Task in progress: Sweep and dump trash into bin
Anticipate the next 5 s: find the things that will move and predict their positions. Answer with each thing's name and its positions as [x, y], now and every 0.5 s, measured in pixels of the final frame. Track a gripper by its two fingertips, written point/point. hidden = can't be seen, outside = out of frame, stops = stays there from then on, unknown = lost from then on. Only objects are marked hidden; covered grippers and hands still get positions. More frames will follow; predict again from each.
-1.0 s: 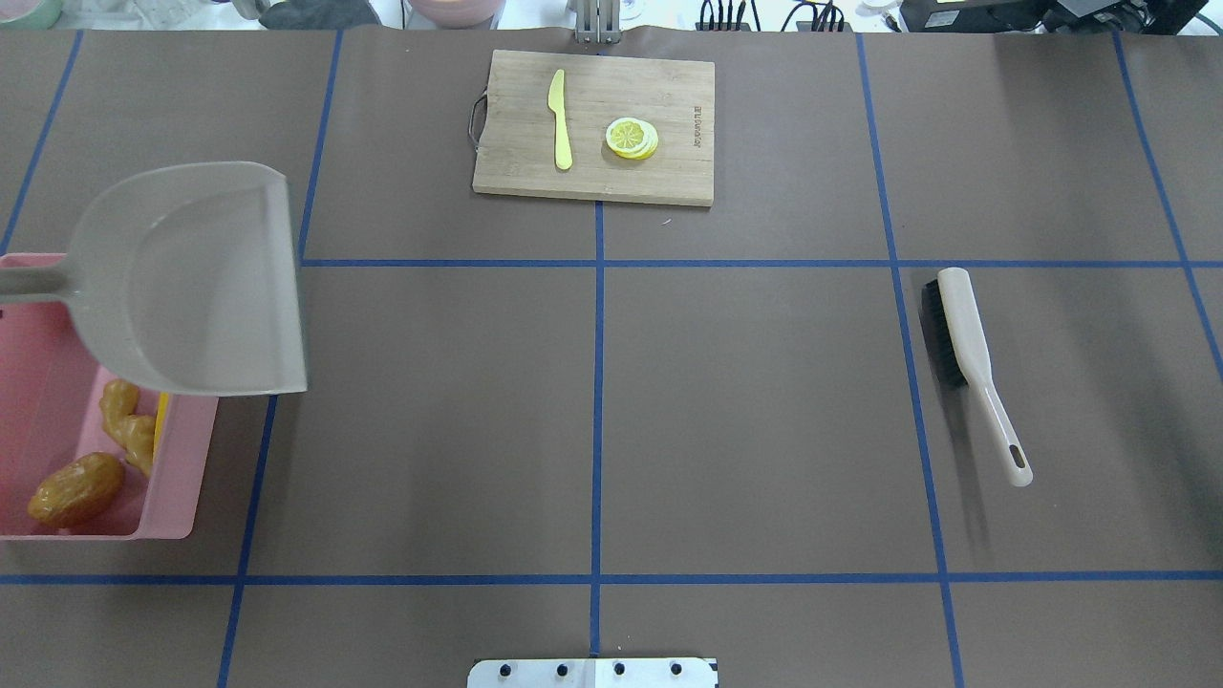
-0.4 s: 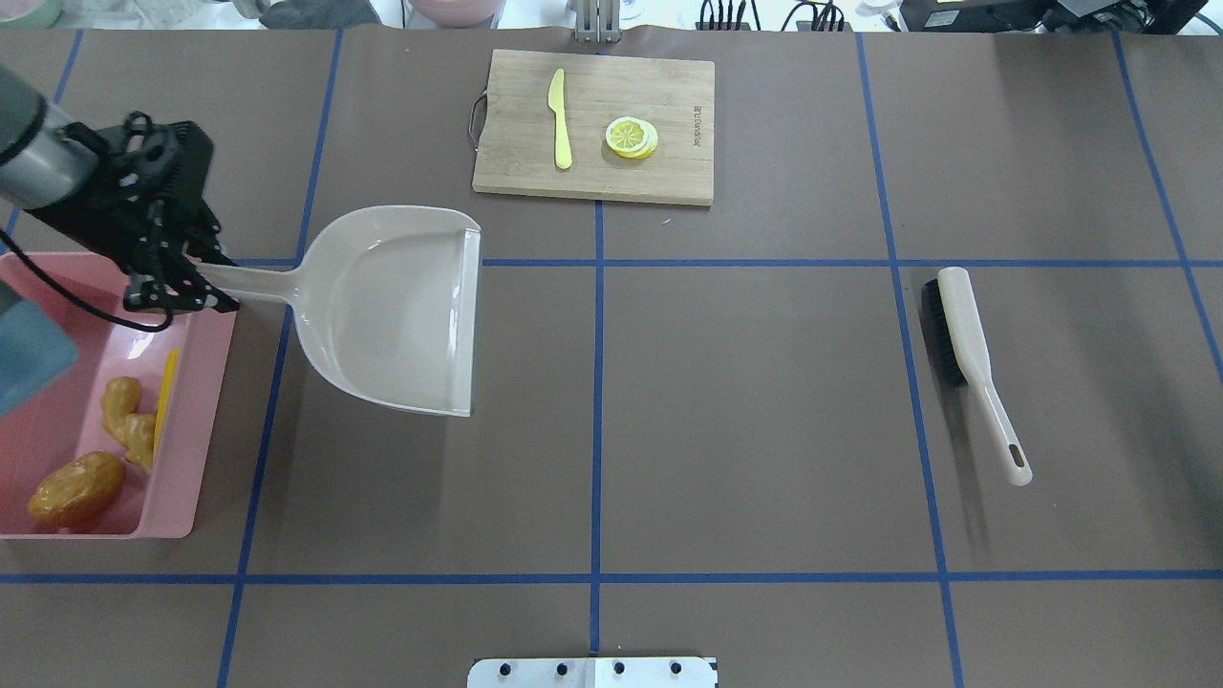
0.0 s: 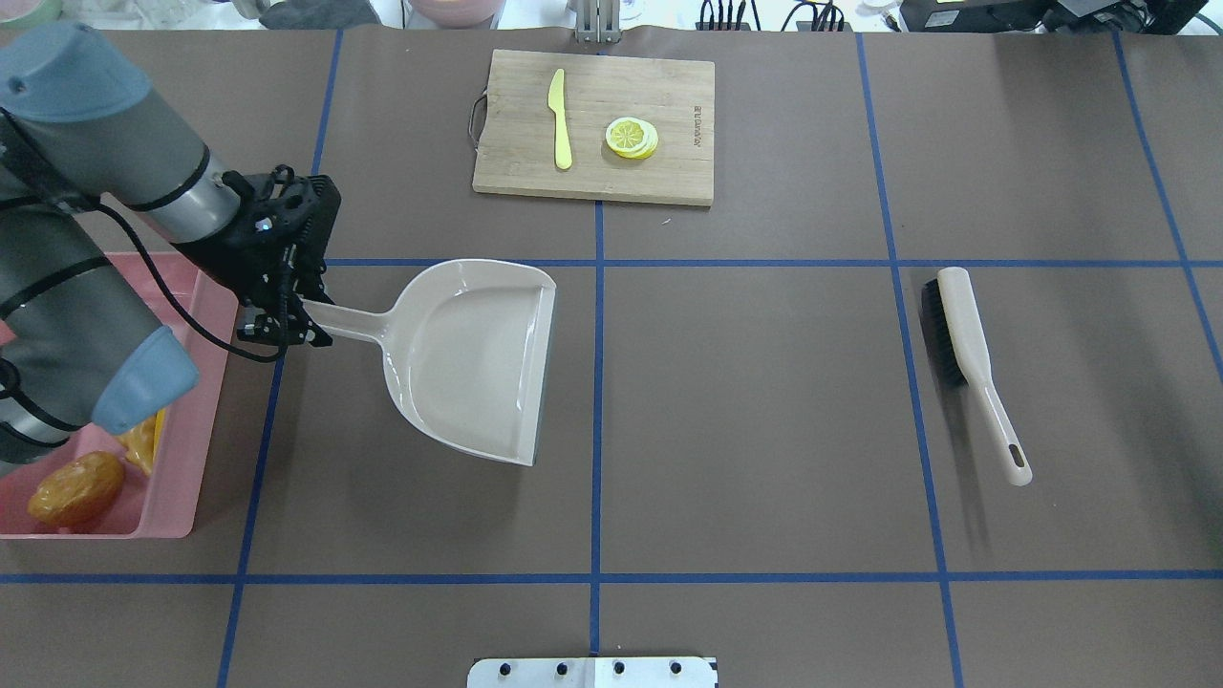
white plastic dustpan: [455, 354] [472, 375] stops
robot's left gripper: [344, 327]/[336, 352] [359, 339]/[350, 363] [361, 338]/[355, 361] [370, 313]/[353, 374] [354, 292]/[338, 359] [208, 254]/[207, 322] outside/[7, 282] outside outside outside outside

